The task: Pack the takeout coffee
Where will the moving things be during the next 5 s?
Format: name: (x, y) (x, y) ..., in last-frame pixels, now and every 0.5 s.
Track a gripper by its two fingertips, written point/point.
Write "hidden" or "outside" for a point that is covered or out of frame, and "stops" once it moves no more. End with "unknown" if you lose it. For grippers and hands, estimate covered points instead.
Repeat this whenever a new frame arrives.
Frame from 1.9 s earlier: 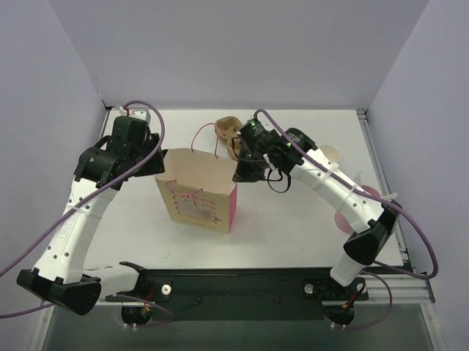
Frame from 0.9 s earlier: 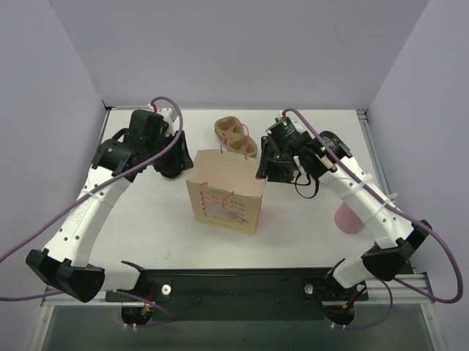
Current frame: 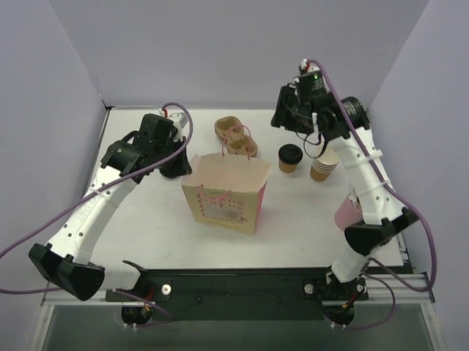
paper bag with pink handles: (226, 192) (201, 205) (196, 208) (196, 208) (196, 208) (196, 208) (199, 206) stops
brown pulp cup carrier: (236, 140) (236, 140) (236, 140) (236, 140) (236, 140) (236, 140) (237, 141) (246, 137) (245, 145) (248, 133) (250, 112)
brown pulp cup carrier: (236, 141) (236, 141) (236, 141) (236, 141) (236, 141) (236, 141) (237, 142) (246, 139) (245, 148) stops
robot's left gripper: (190, 171)/(190, 171) (159, 187)/(159, 187) (155, 192)/(155, 192) (156, 193)/(156, 193) (157, 193)/(157, 193) (157, 193)/(157, 193) (160, 192)/(160, 192) (166, 186)/(166, 186) (166, 186)/(166, 186) (166, 185)/(167, 185) (160, 179)/(171, 178)
robot's right gripper: (273, 123)/(286, 126) (249, 125)/(262, 125) (231, 134)/(242, 132) (229, 132)/(240, 131) (229, 133)/(238, 132) (227, 136)/(236, 134) (231, 136)/(237, 135) (241, 130)/(247, 129) (240, 140)/(247, 138) (241, 137)/(248, 136) (251, 100)/(258, 99)

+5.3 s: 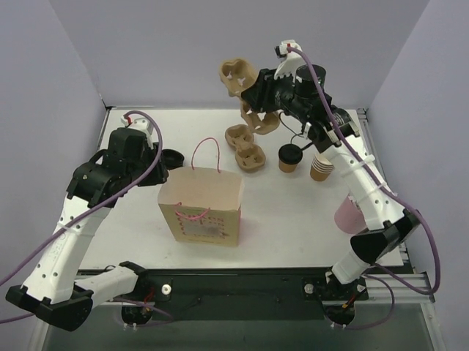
paper bag with pink handles: (202, 206) (202, 206) (202, 206) (205, 207) (209, 208) (212, 208) (215, 209) stops
brown pulp cup carrier: (249, 97) (209, 133) (200, 166) (203, 185) (208, 192) (211, 194) (214, 197) (215, 200) (215, 205) (216, 211) hidden
robot's left gripper: (155, 175)/(167, 174) (143, 180)/(157, 177) (131, 182)/(146, 177) (136, 184)/(151, 179) (149, 182)/(163, 178) (153, 180)/(166, 175) (155, 181)/(169, 176) (160, 181)/(173, 178) (141, 185)/(158, 179) (143, 192)/(159, 185) (150, 191)/(166, 185)
robot's right gripper: (242, 94)/(249, 92) (202, 133)/(207, 129) (193, 167)/(197, 162) (200, 194)/(202, 187) (201, 196)/(203, 189) (207, 199)/(209, 191) (213, 203)/(215, 195) (213, 204)/(215, 197) (214, 213)/(216, 206) (214, 222)/(219, 210) (211, 211)/(221, 192)

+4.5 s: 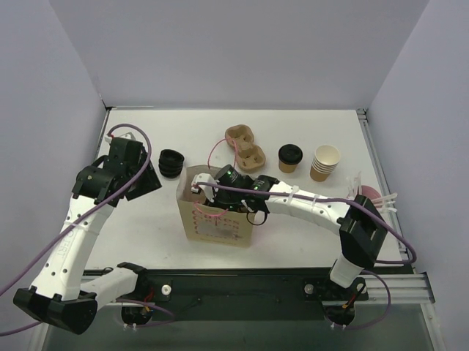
paper bag with pink handles: (215, 206) (215, 206) (216, 205) (216, 205) (216, 197) (220, 188) (218, 189) (215, 189) (215, 185) (214, 188) (218, 186)
brown pulp cup carrier: (216, 211) hidden hidden hidden hidden hidden (217, 200) (216, 198) (216, 194) (214, 195) (215, 191)
robot's left gripper: (142, 191)/(159, 185) (149, 192)/(166, 186) (159, 171)/(175, 168) (173, 172)/(188, 171) (181, 177)/(181, 177) (162, 178)/(176, 177) (158, 184)/(174, 182) (163, 182)/(177, 179) (174, 176)/(174, 176) (178, 191)/(178, 191) (182, 183)/(182, 183)
robot's right gripper: (214, 221)/(218, 211) (211, 213)/(221, 193) (210, 188)/(224, 171) (237, 166)/(256, 161) (254, 176)/(254, 176) (245, 167)/(245, 167) (238, 170)/(238, 170) (237, 170)/(237, 170) (235, 167)/(239, 165) (241, 150)/(257, 144) (246, 158)/(261, 152)

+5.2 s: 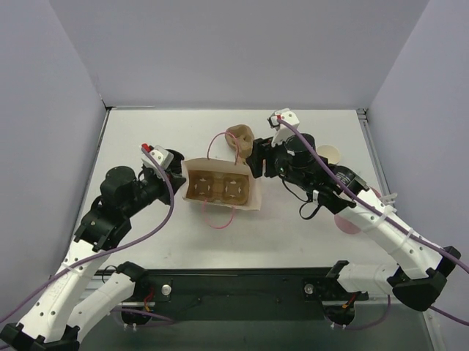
paper bag with pink handles: (221, 184) (221, 191) (222, 193) (221, 188) (220, 185) (220, 185) (220, 184) (219, 183) (216, 182) (207, 173) (208, 174)
coffee cup with black lid: hidden hidden (289, 158) (289, 158) (289, 158) (289, 158) (291, 158) (292, 155) (290, 125) (269, 118) (265, 121)
robot's left gripper: (185, 178)/(185, 178) (186, 178)/(186, 178) (184, 184)/(184, 184) (187, 192)/(187, 192) (186, 195)/(186, 195) (185, 194)/(185, 194) (185, 194)/(185, 194) (184, 193)/(184, 193) (180, 182)/(180, 182) (161, 171)/(174, 171) (158, 166)/(173, 161)
robot's right gripper: (247, 159)/(262, 154) (248, 175)/(261, 170) (261, 155)/(276, 152) (283, 147)/(306, 145) (280, 148)/(302, 145) (281, 152)/(301, 148) (282, 154)/(300, 150) (284, 153)/(300, 149) (292, 122)/(312, 116) (270, 121)/(289, 112) (265, 122)/(283, 113)

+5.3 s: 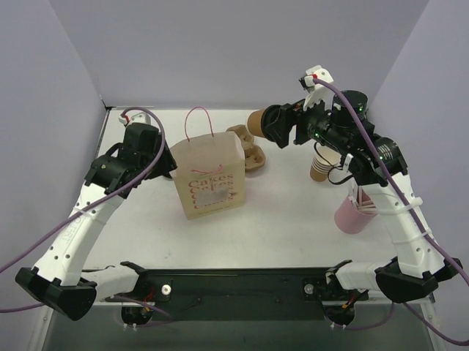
paper bag with pink handles: (209, 175) (210, 175) (217, 176) (215, 185) (211, 194) (212, 200) (213, 202) (214, 201) (218, 198) stops
brown pulp cup carrier: hidden hidden hidden (218, 184) (217, 188) (215, 192) (215, 194) (215, 193) (218, 190) stops
coffee cup with black lid: (264, 123) (258, 126) (232, 165) hidden hidden hidden hidden hidden hidden hidden hidden
robot's left gripper: (159, 168)/(174, 162) (170, 166)/(170, 166) (189, 165)/(189, 165) (192, 169)/(192, 169) (172, 175)/(180, 177) (163, 194)/(175, 195) (164, 206)/(177, 207) (173, 206)/(179, 206) (183, 201)/(183, 201) (187, 208)/(187, 208) (187, 210)/(187, 210)
robot's right gripper: (267, 127)/(285, 117) (263, 131)/(280, 120) (233, 175)/(243, 154) (236, 202)/(241, 179) (231, 214)/(235, 192) (228, 217)/(232, 195) (226, 216)/(231, 194) (226, 214)/(231, 192) (229, 212)/(228, 191) (225, 218)/(220, 198) (233, 210)/(228, 191)

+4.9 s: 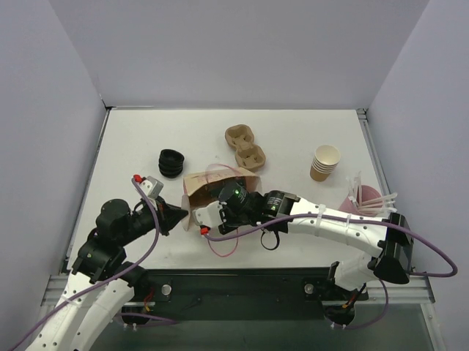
robot's right gripper: (233, 208)/(227, 189) (228, 213)/(222, 195) (228, 199)/(224, 180) (232, 198)/(227, 179) (228, 197)/(222, 179) (227, 194)/(223, 175) (226, 197)/(222, 179) (225, 197)/(222, 179) (223, 196)/(223, 178) (221, 194)/(222, 176) (221, 197)/(223, 173)

